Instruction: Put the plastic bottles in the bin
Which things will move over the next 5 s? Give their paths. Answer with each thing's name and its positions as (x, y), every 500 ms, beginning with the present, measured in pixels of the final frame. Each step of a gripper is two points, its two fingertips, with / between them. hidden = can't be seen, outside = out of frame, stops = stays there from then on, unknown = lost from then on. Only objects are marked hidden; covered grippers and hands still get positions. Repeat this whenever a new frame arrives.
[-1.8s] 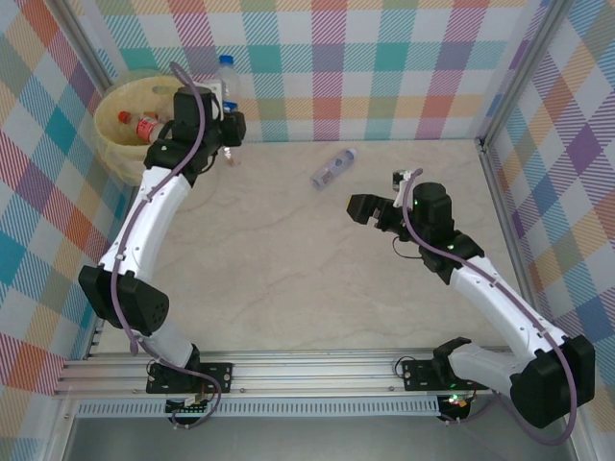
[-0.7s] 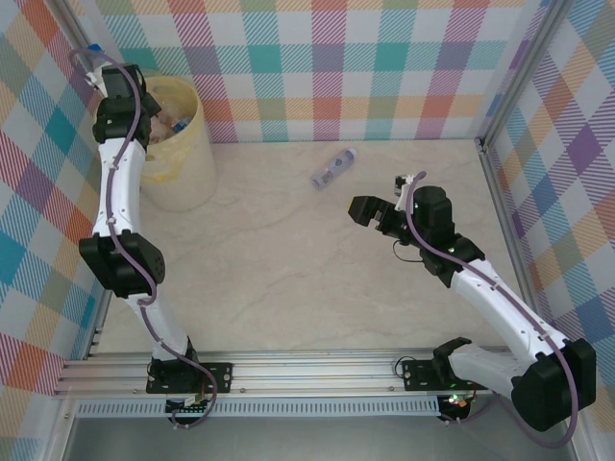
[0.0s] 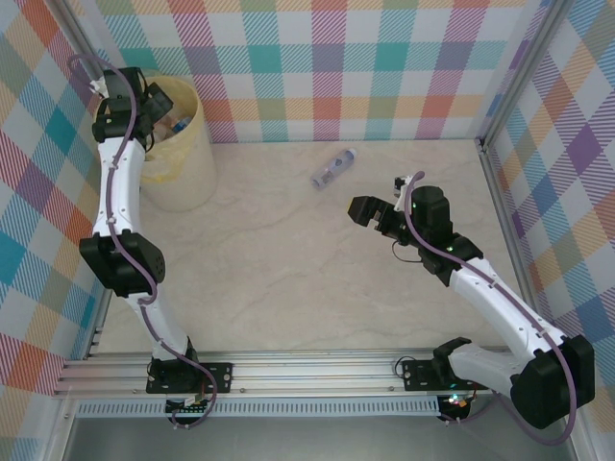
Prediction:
clear bottle with white cap: (333, 168) (333, 168) (333, 168) (333, 168) (333, 168) (333, 168) (333, 169) (328, 178) (318, 192) (292, 206) (287, 206)
robot's left gripper: (119, 118)/(146, 92) (134, 118)/(159, 93) (157, 113)/(184, 94) (134, 131)/(161, 106) (158, 197)/(174, 166) (159, 212)/(177, 182) (158, 213)/(178, 184) (195, 210)/(214, 186) (256, 203)/(274, 185) (275, 195)/(294, 179) (283, 194)/(296, 182)
robot's right gripper: (352, 200)/(376, 210) (354, 201)/(378, 212) (352, 202)/(377, 213) (342, 186)/(368, 198) (333, 169)/(358, 185) (324, 167)/(346, 185) (319, 169)/(333, 182) (316, 183)/(326, 187) (313, 211)/(322, 210) (293, 225)/(300, 221) (288, 229)/(295, 224)

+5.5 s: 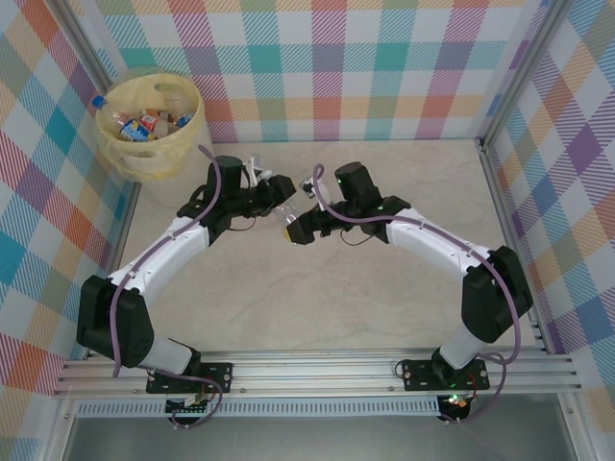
blue-capped bottle with blue label: (125, 122) (125, 122) (125, 122) (125, 122) (125, 122) (125, 122) (125, 122) (125, 122) (125, 122) (125, 122) (136, 116)
clear bottle with white cap: (282, 206) (253, 183) (207, 145) (155, 100) (138, 83) hidden (159, 113) (164, 111) (169, 109) stops
robot's left gripper: (284, 189)/(295, 179) (261, 183)/(273, 173) (192, 131)/(205, 117) (116, 84)/(132, 67) (109, 70)/(126, 56) (112, 78)/(128, 62) (106, 83)/(133, 56) (138, 82)/(159, 53) (134, 97)/(157, 69) (100, 110)/(124, 82) (124, 95)/(151, 74)
robot's right gripper: (284, 229)/(300, 217) (292, 218)/(314, 203) (310, 199)/(339, 186) (314, 200)/(344, 188) (313, 202)/(344, 192) (307, 205)/(337, 196) (307, 206)/(337, 196) (306, 207)/(337, 197) (307, 208)/(337, 199) (306, 205)/(336, 195) (305, 203)/(335, 194)

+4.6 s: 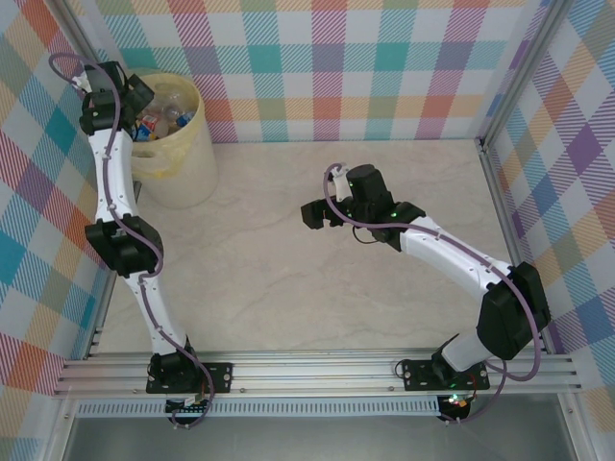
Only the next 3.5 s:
blue-capped bottle with blue label: (125, 122) (138, 114) (134, 116) stops
robot's left gripper: (106, 111)/(130, 83) (133, 90)/(162, 72) (157, 85)/(187, 71) (125, 132)/(154, 111) (129, 232)/(155, 204) (152, 247)/(180, 227) (167, 233)/(197, 219) (190, 229)/(221, 221)
robot's right gripper: (306, 205)/(336, 196) (305, 203)/(336, 194) (314, 202)/(346, 193) (384, 194)/(422, 196) (433, 215)/(469, 227) (414, 224)/(446, 228) (404, 227)/(434, 226) (408, 219)/(439, 220)

